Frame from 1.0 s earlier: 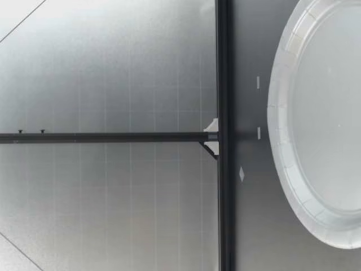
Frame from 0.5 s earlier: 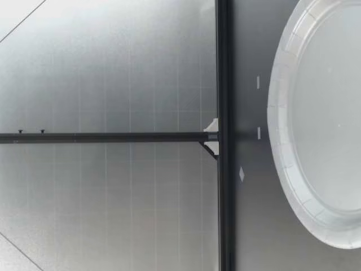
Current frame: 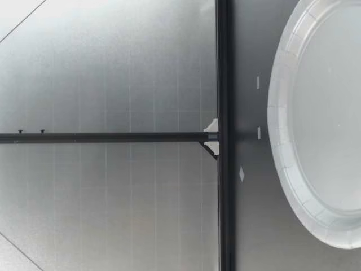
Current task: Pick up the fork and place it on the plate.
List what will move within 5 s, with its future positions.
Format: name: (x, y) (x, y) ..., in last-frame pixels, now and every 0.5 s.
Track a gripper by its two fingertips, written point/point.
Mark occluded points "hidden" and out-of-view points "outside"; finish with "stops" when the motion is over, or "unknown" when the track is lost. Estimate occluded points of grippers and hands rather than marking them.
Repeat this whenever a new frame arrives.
silver fork: hidden hidden hidden hidden hidden (147, 161) (85, 197) (70, 146) (81, 124) (89, 120) (94, 118)
left gripper: outside outside outside outside outside (166, 199)/(161, 194) (81, 196)/(93, 195) (60, 134)/(76, 132) (71, 110)/(87, 109) (80, 104)/(96, 104) (84, 102)/(102, 102)
right gripper: outside outside outside outside outside outside outside (42, 55)/(90, 59) (54, 70)/(102, 73) (72, 81)/(101, 82) (84, 85)/(103, 85)

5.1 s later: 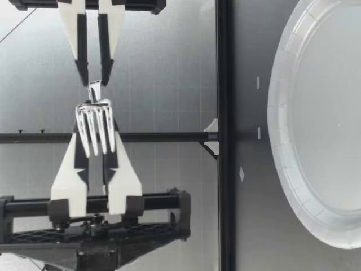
silver fork: (95, 118) (102, 119) (157, 74) (282, 22) (294, 12) (304, 12) (311, 12) stops
left gripper: (85, 102)/(103, 102) (52, 106)/(127, 108) (60, 189)/(94, 186) (73, 200)/(99, 194) (81, 195)/(105, 188) (85, 193)/(109, 186) (90, 190)/(111, 182) (98, 181)/(106, 174) (106, 172)/(102, 166) (104, 168)/(97, 163) (97, 167)/(92, 164)
right gripper: (86, 86)/(104, 86) (89, 86)/(106, 85) (117, 54)/(131, 53) outside outside outside outside outside outside outside outside

